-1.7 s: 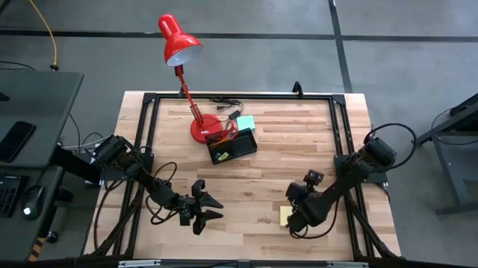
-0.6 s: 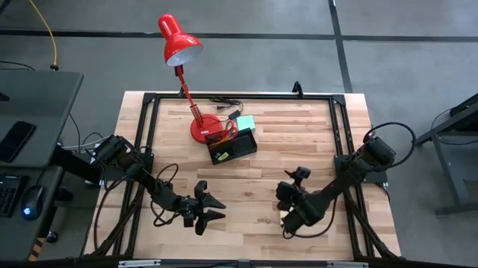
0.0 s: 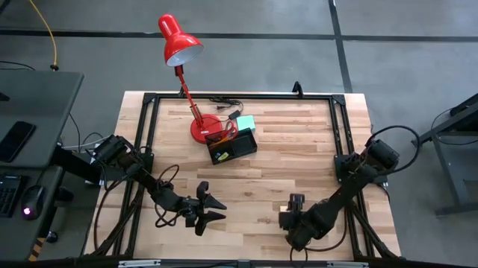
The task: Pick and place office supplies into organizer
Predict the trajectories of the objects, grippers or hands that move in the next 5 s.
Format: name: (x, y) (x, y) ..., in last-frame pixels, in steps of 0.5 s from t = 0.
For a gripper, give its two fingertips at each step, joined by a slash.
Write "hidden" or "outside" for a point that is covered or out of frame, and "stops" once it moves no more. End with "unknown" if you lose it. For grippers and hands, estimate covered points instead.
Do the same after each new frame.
yellow sticky note pad: (288, 216) (288, 215) (288, 213) (288, 210) (287, 202) (285, 194) (283, 188) stops
robot's right gripper: (286, 225)/(286, 211) (287, 229)/(289, 215) (288, 226)/(291, 212) (287, 218)/(288, 216) (288, 211)/(288, 211) (283, 199)/(283, 199) (278, 182)/(278, 182) (280, 203)/(280, 201) (281, 211)/(283, 197) (281, 205)/(282, 193) (278, 200)/(279, 189)

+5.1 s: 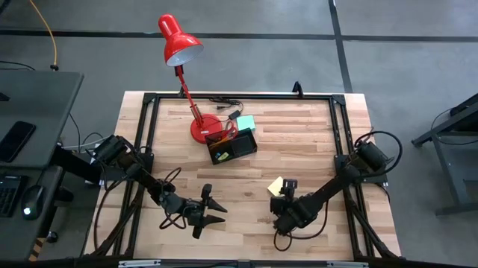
yellow sticky note pad: (279, 188) (280, 184) (277, 179) (269, 168) (257, 150) (247, 138) (246, 134) (246, 135) (246, 136) (246, 139) (246, 142)
robot's right gripper: (279, 199)/(280, 190) (280, 197)/(280, 196) (276, 188)/(276, 188) (270, 177)/(270, 177) (253, 158)/(253, 158) (244, 141)/(244, 141) (241, 139)/(241, 139) (241, 137)/(241, 137) (243, 138)/(243, 138) (242, 142)/(242, 142) (241, 147)/(242, 143)

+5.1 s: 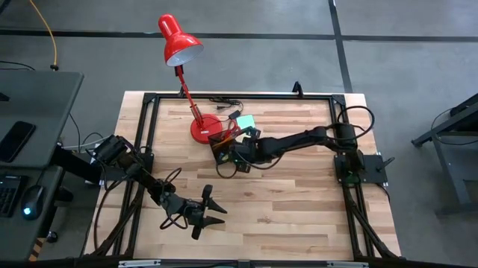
robot's right gripper: (241, 150)/(242, 144) (240, 158)/(241, 151) (265, 163)/(265, 155) (276, 139)/(277, 131) (270, 128)/(270, 120) (262, 131)/(261, 123) (260, 133)/(258, 125) (255, 132)/(251, 122) (255, 133)/(252, 124) (254, 131)/(251, 123) (256, 127)/(256, 126)

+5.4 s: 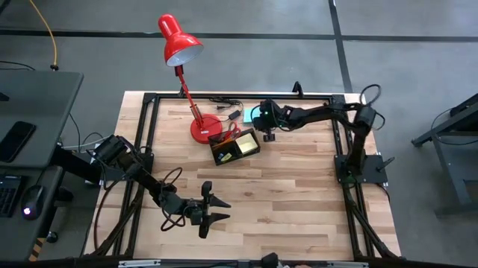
teal sticky note pad: (252, 115) (255, 119) (258, 123) (260, 127) (260, 127) (259, 126) (259, 122) (260, 120) (264, 121) stops
robot's right gripper: (257, 121)/(257, 121) (254, 122)/(254, 121) (263, 132)/(263, 131) (268, 139)/(267, 129) (264, 138)/(264, 128) (265, 134)/(265, 124) (264, 128)/(264, 127) (267, 127)/(267, 127) (262, 128)/(262, 128) (267, 127)/(267, 124) (266, 114)/(269, 106)

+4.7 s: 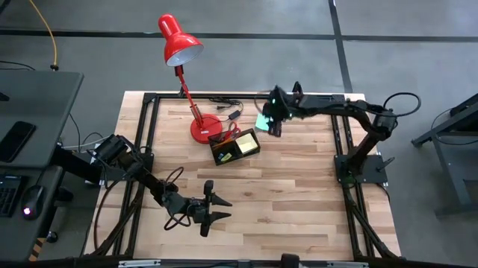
robot's right gripper: (266, 123)/(268, 115) (268, 114)/(271, 107) (262, 116)/(266, 110) (264, 122)/(267, 115) (267, 131)/(270, 124) (264, 136)/(265, 131) (271, 129)/(271, 129) (274, 120)/(274, 120) (267, 128)/(267, 128) (271, 115)/(271, 115) (273, 111)/(273, 111)

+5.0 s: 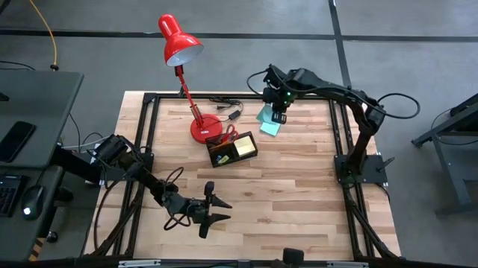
teal sticky note pad: (267, 115) (264, 130) (254, 146) (250, 147) (249, 145) stops
robot's left gripper: (232, 209)/(231, 217) (232, 209)/(231, 217) (232, 209)/(231, 217) (230, 206)/(229, 215) (222, 205)/(223, 213) (223, 207)/(223, 215) (223, 208)/(223, 216) (223, 210)/(223, 218) (226, 209)/(226, 217) stops
robot's right gripper: (273, 111)/(273, 111) (270, 125)/(270, 125) (256, 141)/(256, 141) (252, 139)/(252, 139) (251, 138)/(251, 138) (251, 139)/(249, 132) (251, 142)/(249, 132) (260, 157)/(258, 149) (269, 132)/(273, 125) (273, 126)/(278, 118) (272, 134)/(275, 125)

